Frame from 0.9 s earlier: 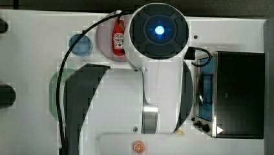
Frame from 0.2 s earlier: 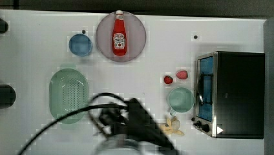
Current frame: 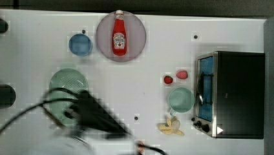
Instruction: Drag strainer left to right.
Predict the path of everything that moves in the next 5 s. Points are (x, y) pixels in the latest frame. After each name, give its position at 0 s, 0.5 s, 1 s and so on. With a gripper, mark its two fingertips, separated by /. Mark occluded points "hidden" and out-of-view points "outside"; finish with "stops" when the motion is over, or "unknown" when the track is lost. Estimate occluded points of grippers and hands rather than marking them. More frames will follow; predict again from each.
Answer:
green oval strainer: (69, 96) (69, 96) (69, 96) (69, 96) (69, 96) (69, 96) (73, 96) (88, 97) (108, 96) (120, 96) (135, 96)
gripper: (117, 130)/(91, 105) (70, 123)/(52, 105) (51, 113)/(41, 93) (66, 114)/(64, 96) (73, 110)/(73, 93) (79, 107)/(80, 90) (86, 106)/(86, 89) (100, 104)/(100, 86) (122, 104)/(123, 87) (134, 103)/(135, 86) (147, 102)/(148, 85)

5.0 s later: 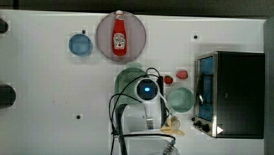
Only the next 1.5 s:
green oval strainer: (134, 95) (147, 97) stops
gripper: (145, 102)/(146, 85) (156, 107)/(157, 90) (155, 105)/(149, 87) (150, 108)/(137, 84)

